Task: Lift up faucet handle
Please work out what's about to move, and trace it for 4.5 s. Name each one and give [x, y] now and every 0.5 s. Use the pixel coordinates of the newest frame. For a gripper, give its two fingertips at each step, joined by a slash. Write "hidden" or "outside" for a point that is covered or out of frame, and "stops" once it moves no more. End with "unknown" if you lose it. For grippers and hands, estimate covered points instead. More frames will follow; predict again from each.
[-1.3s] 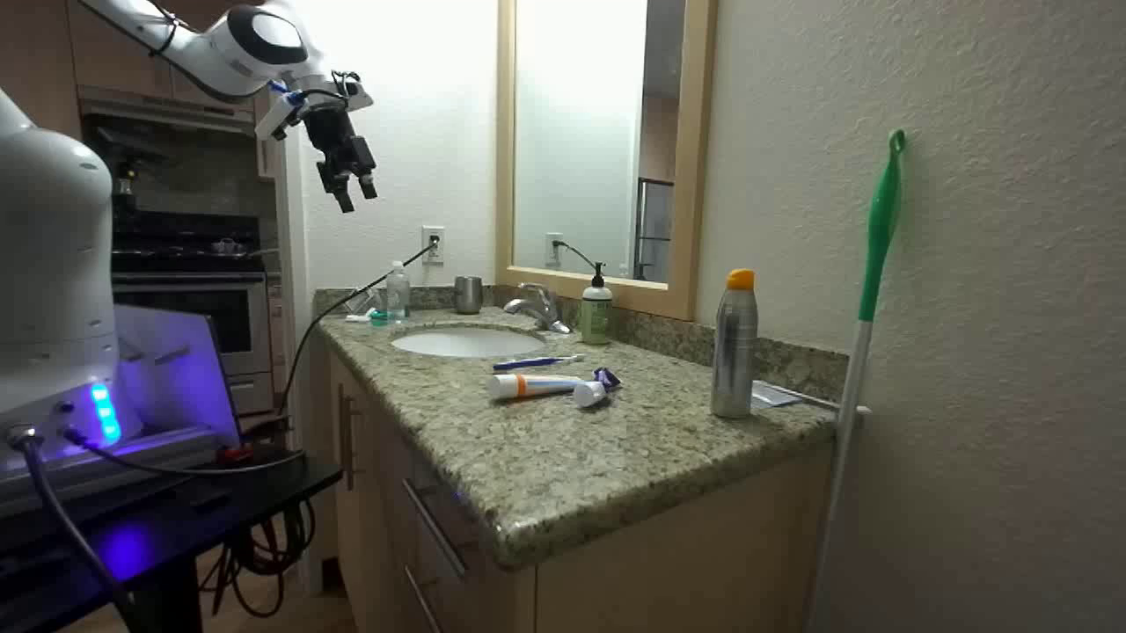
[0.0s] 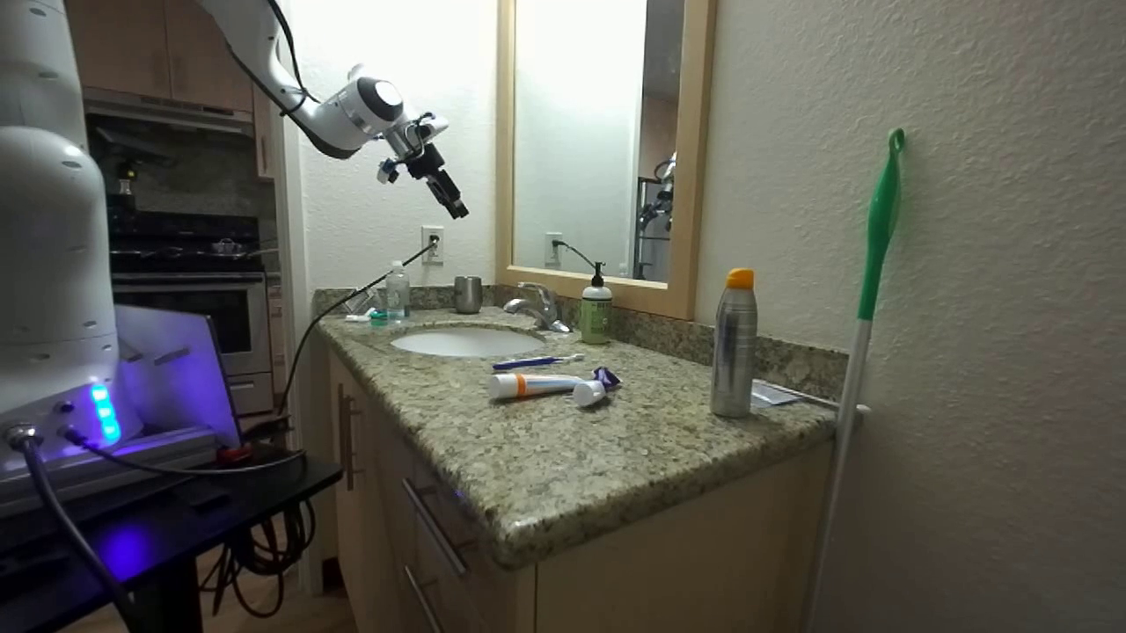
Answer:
black two-finger gripper: [457, 218]/[466, 213] [487, 227]/[497, 224] [512, 236]/[521, 233] [517, 252]/[526, 247] [519, 267]/[526, 261] [523, 276]/[526, 270] [528, 285]/[526, 279] [530, 293]/[526, 286] [524, 292]/[523, 288] [528, 277]/[526, 274]

